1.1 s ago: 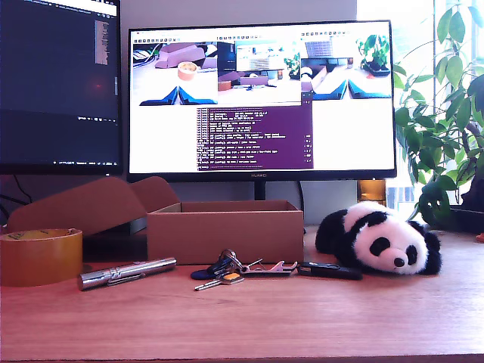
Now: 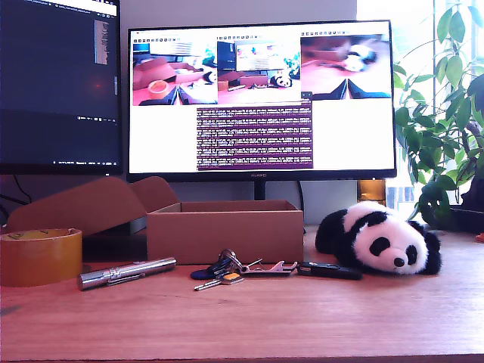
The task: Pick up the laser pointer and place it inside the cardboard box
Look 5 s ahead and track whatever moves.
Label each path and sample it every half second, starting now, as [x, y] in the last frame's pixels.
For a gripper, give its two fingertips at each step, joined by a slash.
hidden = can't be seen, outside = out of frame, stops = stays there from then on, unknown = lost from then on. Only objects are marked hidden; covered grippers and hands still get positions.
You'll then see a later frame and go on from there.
silver metal laser pointer: [127, 274] [127, 274] [127, 274] [127, 274] [127, 274] [127, 274] [127, 274] [127, 274] [134, 264] [174, 213] [214, 162]
left gripper: outside outside [67, 213]/[42, 222] [108, 173]/[76, 187] [136, 188]/[105, 196] [143, 246]/[116, 239] [145, 277]/[116, 263] [137, 282]/[119, 270] [137, 272]/[131, 262] [177, 220]/[172, 212] [218, 168]/[212, 162]

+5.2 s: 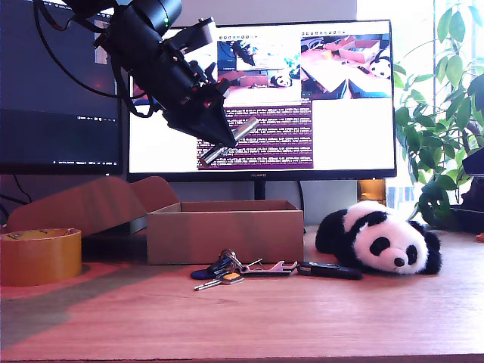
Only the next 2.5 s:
left gripper: [234, 147]/[228, 141] [212, 130]/[207, 125] [190, 112]/[187, 108] [169, 94]/[166, 92] outside outside

